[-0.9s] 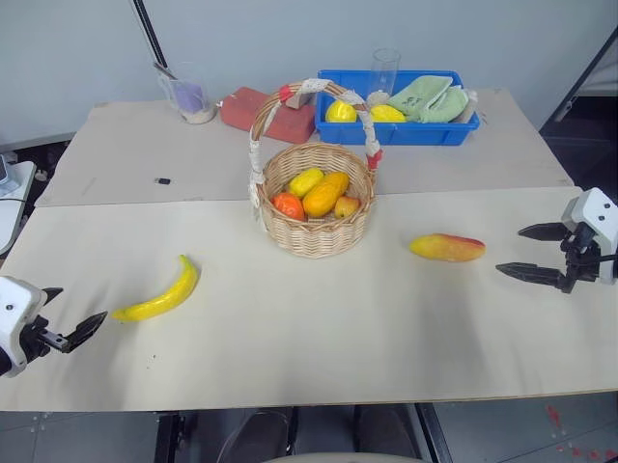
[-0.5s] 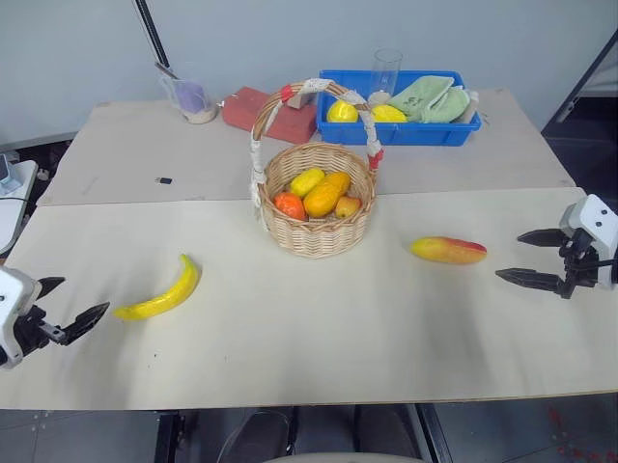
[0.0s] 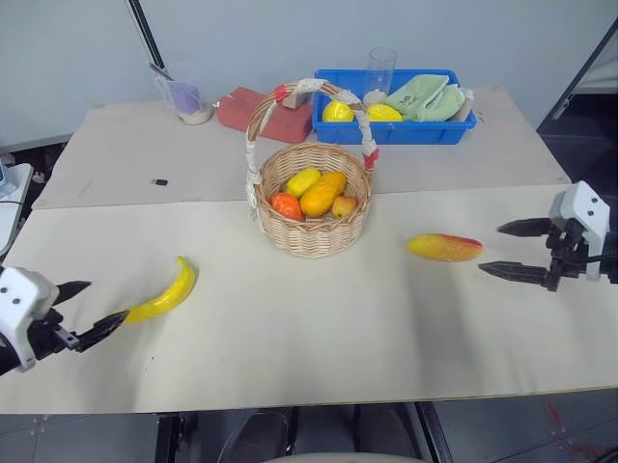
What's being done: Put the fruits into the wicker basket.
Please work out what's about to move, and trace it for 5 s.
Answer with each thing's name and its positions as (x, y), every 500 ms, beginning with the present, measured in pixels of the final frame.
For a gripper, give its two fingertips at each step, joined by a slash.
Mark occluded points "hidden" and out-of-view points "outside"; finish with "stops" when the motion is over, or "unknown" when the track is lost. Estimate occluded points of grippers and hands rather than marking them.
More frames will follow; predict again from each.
yellow banana: (166, 295) (166, 295) (184, 276) (251, 220) (321, 173) (319, 194) (319, 206) stops
red-yellow mango: (448, 248) (448, 248) (448, 248) (448, 248) (448, 248) (448, 248) (440, 245) (399, 233) (320, 191) (295, 178) (294, 177)
left gripper: (92, 283)/(129, 311) (144, 283)/(174, 309) (175, 283)/(191, 293) (240, 235)/(256, 249) (313, 180)/(325, 201) (301, 221)/(308, 263) (288, 251)/(293, 307) (263, 243)/(277, 296) (242, 218)/(266, 266) (241, 201)/(270, 247) (246, 196)/(274, 242)
right gripper: (496, 230)/(478, 265) (392, 217)/(392, 271) (383, 215)/(384, 270) (404, 210)/(398, 261) (422, 177)/(400, 223) (440, 207)/(424, 246) (441, 229)/(430, 261) (405, 220)/(394, 246) (335, 164)/(312, 188) (368, 167)/(341, 197) (374, 149)/(347, 166)

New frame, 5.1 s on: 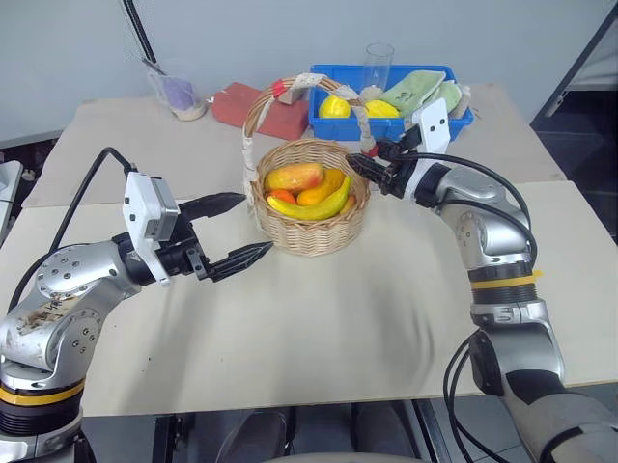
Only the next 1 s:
yellow banana: (319, 206) (292, 198) (384, 190)
red-yellow mango: (294, 177) (300, 167) (396, 155)
wicker basket: (316, 193) (309, 183) (403, 174)
orange tangerine: (288, 206) (282, 192) (370, 176)
orange-yellow papaya: (325, 194) (325, 192) (413, 183)
small yellow fruit: hidden (302, 181) (392, 171)
small red-yellow apple: (347, 207) hidden (423, 199)
right gripper: (372, 144)/(346, 157) (369, 144)/(355, 150) (477, 148)/(458, 152)

